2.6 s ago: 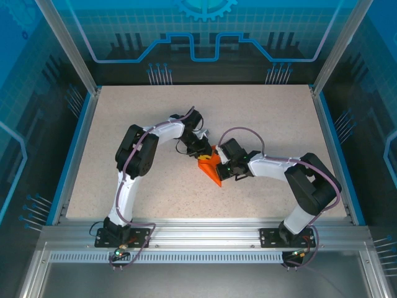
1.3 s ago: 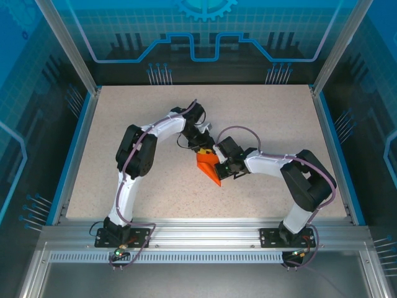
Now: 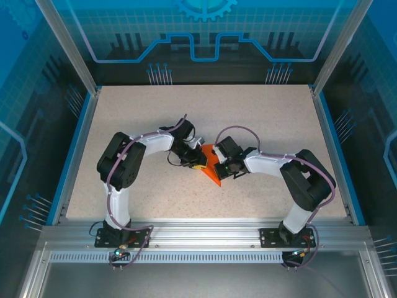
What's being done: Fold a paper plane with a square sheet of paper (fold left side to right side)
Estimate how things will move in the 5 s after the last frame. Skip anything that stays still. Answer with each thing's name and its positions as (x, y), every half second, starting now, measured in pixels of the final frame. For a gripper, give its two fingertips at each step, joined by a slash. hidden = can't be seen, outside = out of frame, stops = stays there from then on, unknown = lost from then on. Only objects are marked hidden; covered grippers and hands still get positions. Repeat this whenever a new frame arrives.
robot's left gripper: (204, 168)/(206, 167) (203, 169)/(205, 169) (203, 170)/(205, 169) (203, 170)/(205, 169) (203, 170)/(205, 169) (203, 170)/(205, 169) (203, 169)/(205, 169) (201, 166)/(204, 166) (209, 177)/(211, 177) (210, 178)/(211, 178) (206, 174)/(207, 174)
robot's right gripper: (219, 172)/(219, 172) (219, 172)/(219, 172) (219, 166)/(223, 164) (214, 178)/(216, 177) (212, 179)/(214, 179) (214, 181)/(216, 180) stops

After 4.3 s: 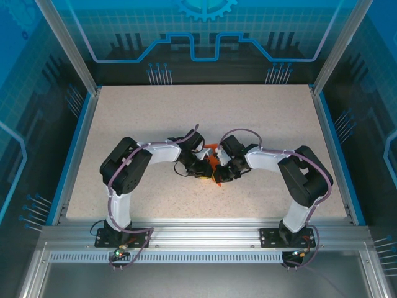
robot's left gripper: (210, 178)/(212, 178) (209, 177)/(210, 177) (201, 168)/(202, 168) (193, 163)/(194, 163) (205, 169)/(206, 169) (207, 171)/(208, 171) (207, 171)/(208, 171) (206, 171)/(208, 171) (206, 170)/(210, 170) (190, 155)/(199, 153) (195, 165)/(202, 162)
robot's right gripper: (217, 181)/(217, 181) (217, 181)/(217, 181) (217, 182)/(217, 182) (217, 182)/(217, 182) (217, 181)/(217, 181) (219, 182)/(219, 182) (215, 180)/(215, 180) (218, 184)/(218, 184) (224, 189)/(224, 189) (220, 171)/(225, 169) (214, 172)/(221, 168)

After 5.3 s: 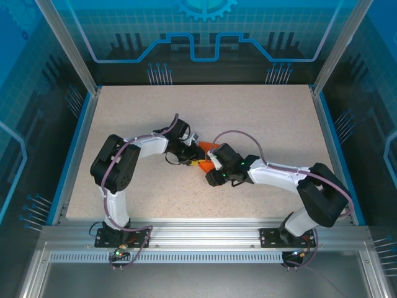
robot's left gripper: (201, 163)/(205, 161) (204, 158)/(207, 156) (203, 158)/(207, 156) (193, 150)/(202, 144) (192, 162)/(198, 158) (201, 164)/(208, 160) stops
robot's right gripper: (210, 178)/(217, 174) (212, 175)/(218, 171) (214, 174)/(217, 173) (214, 175)/(215, 175) (215, 178)/(216, 178) (215, 177)/(215, 177) (215, 177)/(215, 177) (214, 177)/(216, 176) (215, 168)/(221, 167) (211, 166)/(216, 167) (214, 168)/(215, 168)

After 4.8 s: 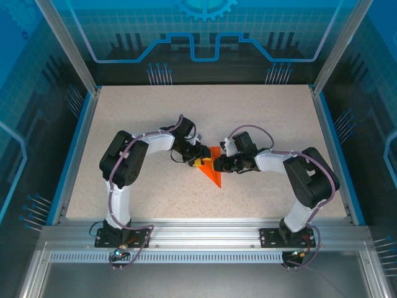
robot's left gripper: (203, 164)/(210, 160) (203, 164)/(210, 160) (203, 164)/(210, 160) (203, 164)/(210, 160) (203, 164)/(210, 160) (203, 164)/(210, 160) (203, 164)/(210, 160) (204, 161)/(209, 159) (213, 157)/(214, 157) (212, 159)/(213, 159) (212, 160)/(213, 160)
robot's right gripper: (213, 168)/(214, 168) (216, 168)/(216, 168) (218, 169)/(218, 169) (219, 169)/(219, 169) (218, 167)/(218, 167) (219, 168)/(219, 168) (220, 168)/(220, 168) (220, 168)/(220, 168) (220, 169)/(220, 169) (220, 169)/(220, 169) (219, 165)/(222, 165)

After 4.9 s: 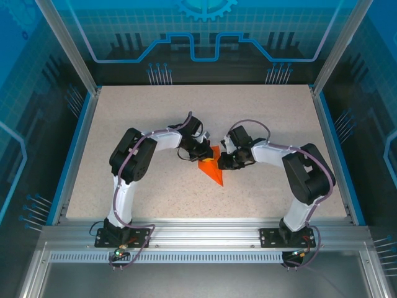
robot's left gripper: (212, 160)/(213, 160) (212, 160)/(213, 160) (212, 160)/(213, 160) (212, 160)/(213, 160) (212, 160)/(212, 160) (212, 162)/(212, 162) (212, 162)/(212, 162) (212, 162)/(212, 162) (212, 162)/(212, 162) (211, 159)/(213, 158) (218, 170)/(219, 170)
robot's right gripper: (219, 167)/(221, 167) (215, 167)/(215, 167) (215, 176)/(216, 176) (218, 179)/(219, 179) (219, 181)/(220, 181) (222, 185)/(223, 185) (225, 189)/(226, 189) (224, 184)/(224, 184) (221, 180)/(221, 180) stops

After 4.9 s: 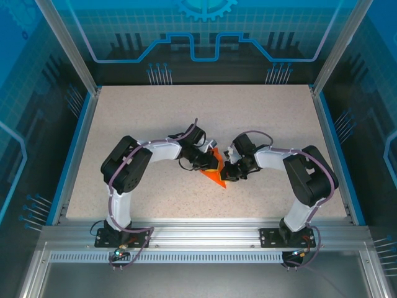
orange folded paper: (212, 165) (212, 165) (212, 165) (212, 165) (212, 166) (212, 166) (212, 166) (212, 166) (213, 165) (213, 163) (211, 126)
robot's left gripper: (217, 170)/(218, 169) (217, 173)/(218, 173) (217, 173)/(217, 173) (211, 163)/(211, 163) (207, 158)/(207, 158) (200, 149)/(200, 149) (189, 144)/(194, 142) (191, 151)/(197, 148) (204, 160)/(210, 157) (213, 154)/(213, 153) (208, 110)/(208, 110)
robot's right gripper: (222, 180)/(222, 180) (222, 180)/(222, 180) (222, 180)/(222, 180) (223, 180)/(223, 180) (224, 180)/(224, 180) (224, 180)/(224, 180) (222, 181)/(222, 181) (221, 163)/(228, 163) (232, 156)/(242, 158) (232, 161)/(245, 163) (236, 152)/(245, 156)

